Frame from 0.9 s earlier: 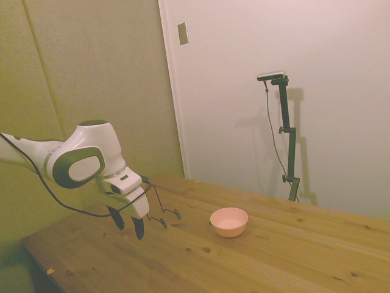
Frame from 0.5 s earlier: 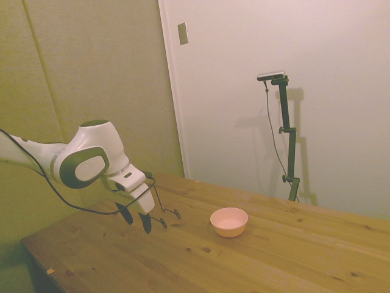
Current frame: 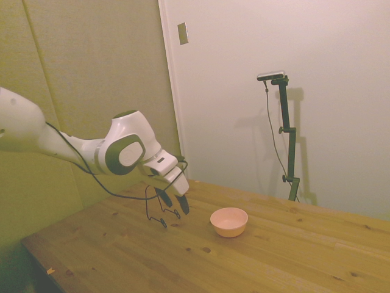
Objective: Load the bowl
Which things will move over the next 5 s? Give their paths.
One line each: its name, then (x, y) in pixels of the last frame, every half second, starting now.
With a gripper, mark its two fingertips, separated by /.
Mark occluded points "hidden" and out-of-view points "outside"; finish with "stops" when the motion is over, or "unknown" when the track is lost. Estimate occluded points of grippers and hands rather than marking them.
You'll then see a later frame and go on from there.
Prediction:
pink bowl: (229, 222) (229, 222) (229, 222) (229, 222) (224, 221) (215, 218) (194, 209) (174, 201) (169, 199) (163, 198) (160, 199)
gripper: (187, 210)/(172, 203) (213, 206)/(199, 199) (221, 219)/(208, 212) (222, 222)/(211, 215) (218, 221)/(212, 217) (209, 213)/(208, 213) (181, 199)/(181, 199) (165, 186)/(165, 186) (153, 177)/(153, 177) (152, 181)/(152, 181) (152, 185)/(152, 185)

